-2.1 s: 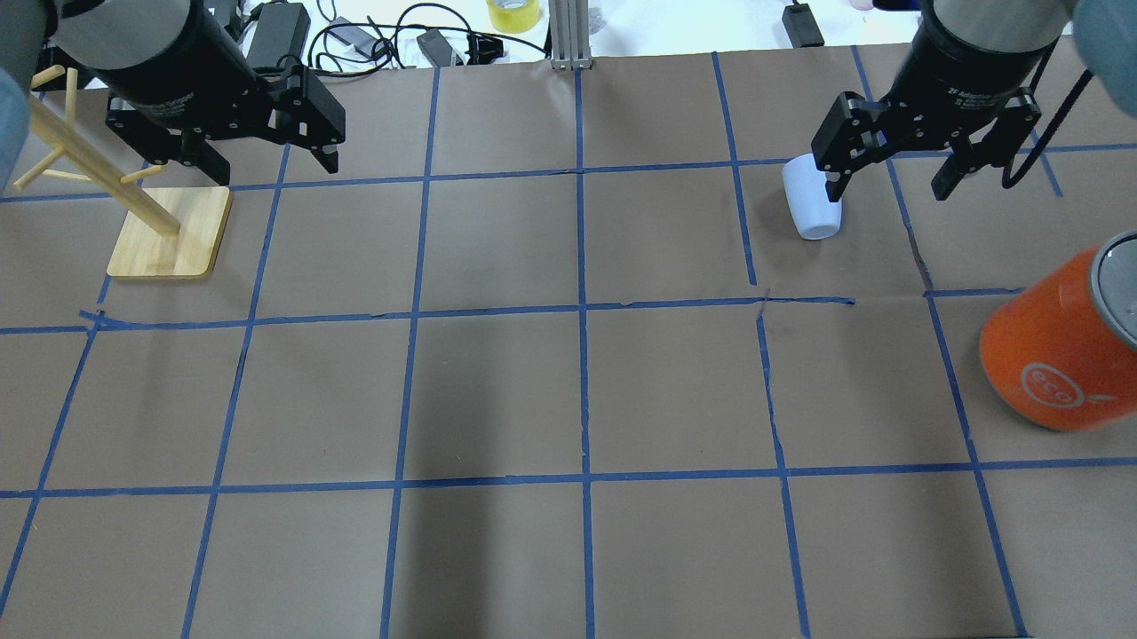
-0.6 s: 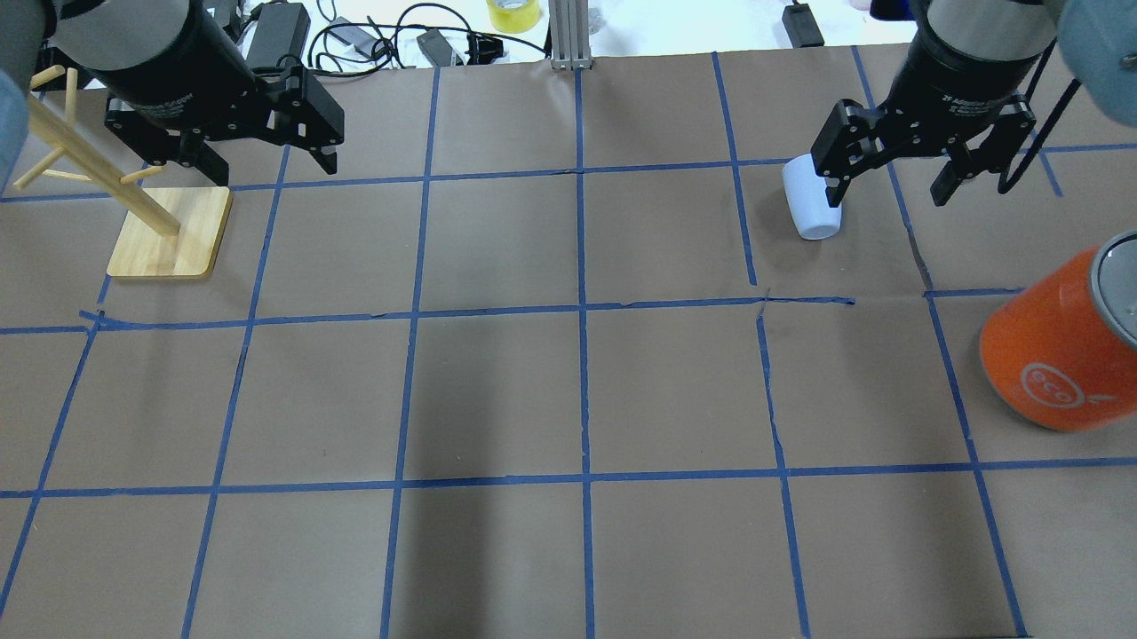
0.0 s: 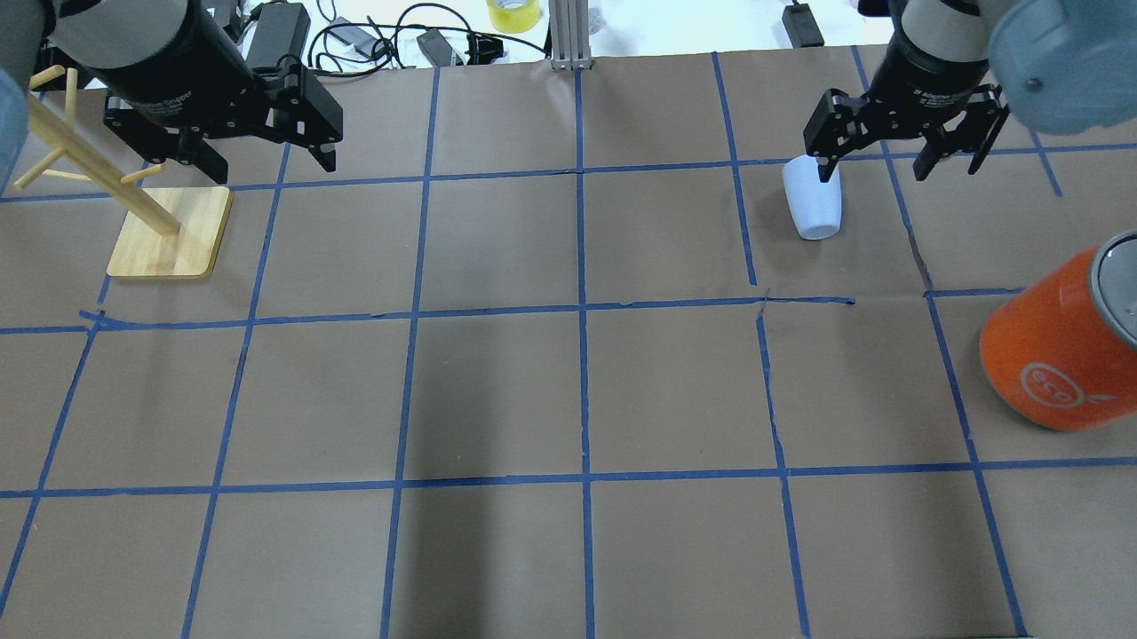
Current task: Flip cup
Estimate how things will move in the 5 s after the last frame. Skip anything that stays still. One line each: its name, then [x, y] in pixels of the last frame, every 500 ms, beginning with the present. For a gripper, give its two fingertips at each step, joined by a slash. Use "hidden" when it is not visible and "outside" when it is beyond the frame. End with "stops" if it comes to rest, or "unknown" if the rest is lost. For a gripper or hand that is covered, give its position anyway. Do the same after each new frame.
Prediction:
pale blue cup: [812, 197] [812, 197] [812, 197] [813, 198] [815, 189] [786, 165] [694, 155] [604, 182] [515, 219] [501, 242] [497, 263]
robot's right gripper: [824, 172]/[910, 171] [802, 195]/[875, 194] [796, 199]/[861, 200] [789, 197]/[849, 199] [792, 193]/[842, 195] [766, 156]/[816, 155] [650, 170]/[689, 142] [552, 213]/[572, 169] [510, 248]/[518, 200] [497, 266]/[499, 218] [498, 283]/[499, 230]

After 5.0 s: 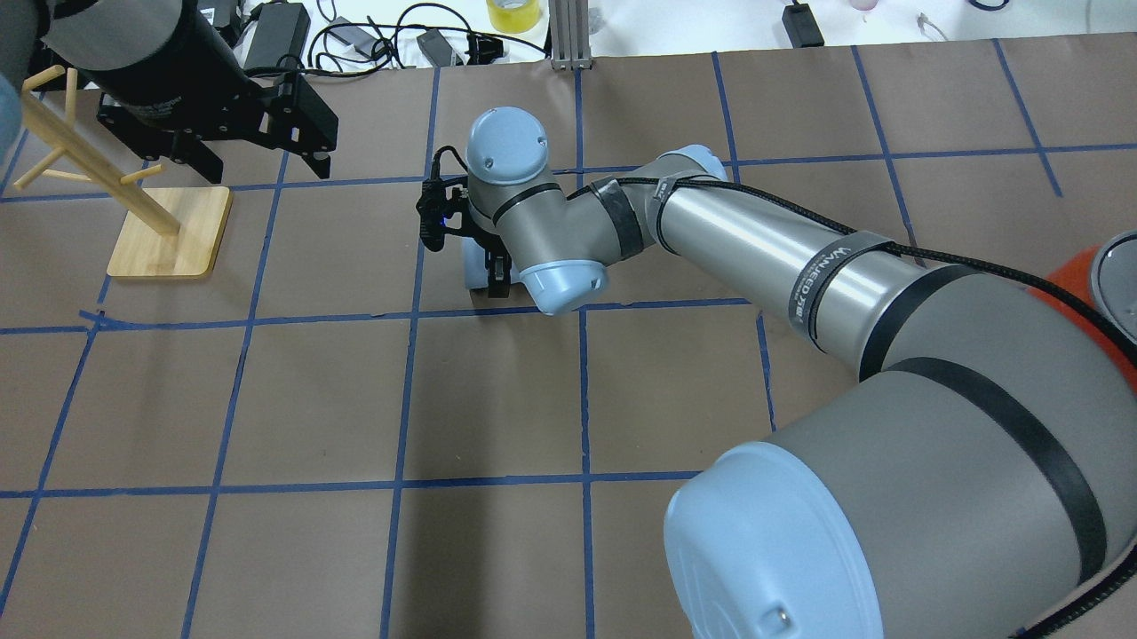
pale blue cup: [499, 263] [487, 265] [484, 266] [483, 266] [483, 266] [483, 266] [483, 266] [483, 266] [483, 266] [486, 262] [465, 243]
robot's left gripper: [224, 174]/[323, 168] [226, 177]/[324, 171] [229, 174]/[319, 163] [280, 186]/[347, 164] [360, 203]/[408, 180] [408, 225]/[446, 199] [434, 249]/[466, 220] [453, 259]/[480, 228] [468, 263]/[490, 232] [486, 250]/[492, 243] [480, 227]/[481, 225]
robot's right gripper: [498, 282]/[499, 231] [497, 276]/[503, 218] [523, 245]/[564, 198] [672, 191]/[741, 172] [780, 182]/[864, 180] [822, 188]/[917, 189] [819, 205]/[913, 206] [818, 228]/[909, 228] [817, 232]/[908, 233] [816, 235]/[907, 235] [830, 251]/[922, 248]

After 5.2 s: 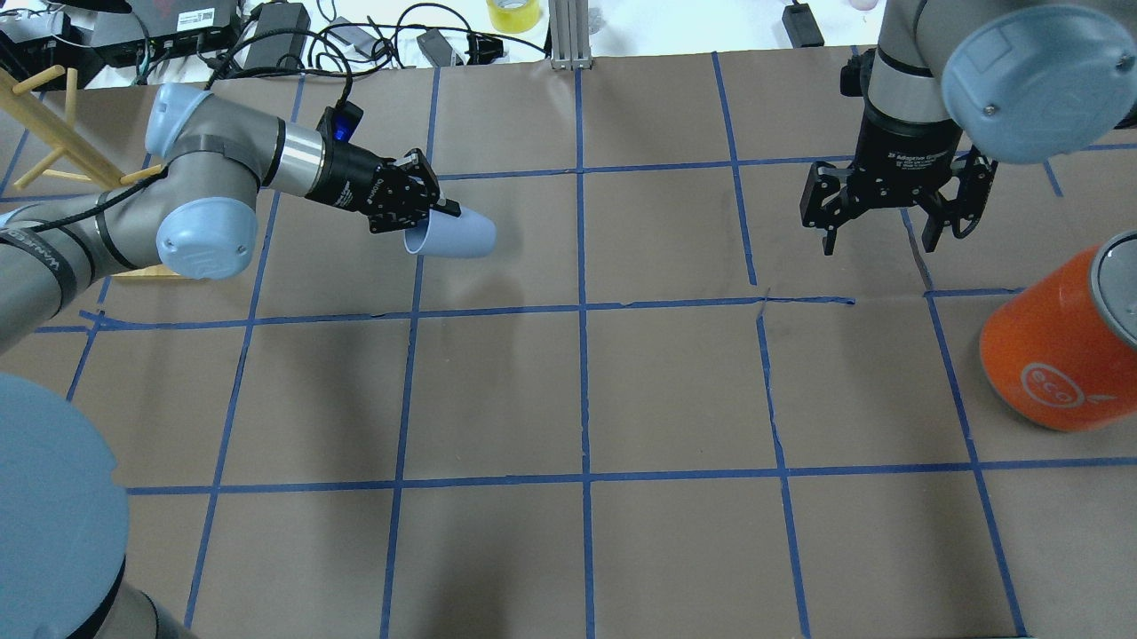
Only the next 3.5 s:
pale blue cup: [449, 231] [376, 222] [335, 229] [321, 265] stops
robot's left gripper: [457, 213]/[459, 211] [391, 206]/[394, 204] [349, 235]/[352, 235] [341, 261]/[344, 261] [329, 268]/[359, 268] [301, 233]/[356, 232] [252, 200]/[327, 202] [215, 184]/[302, 188]
robot's right gripper: [832, 248]/[923, 246] [823, 231]/[915, 233] [800, 196]/[893, 206] [793, 194]/[884, 198] [793, 197]/[884, 199] [794, 192]/[888, 194] [798, 200]/[895, 200] [793, 209]/[888, 210]

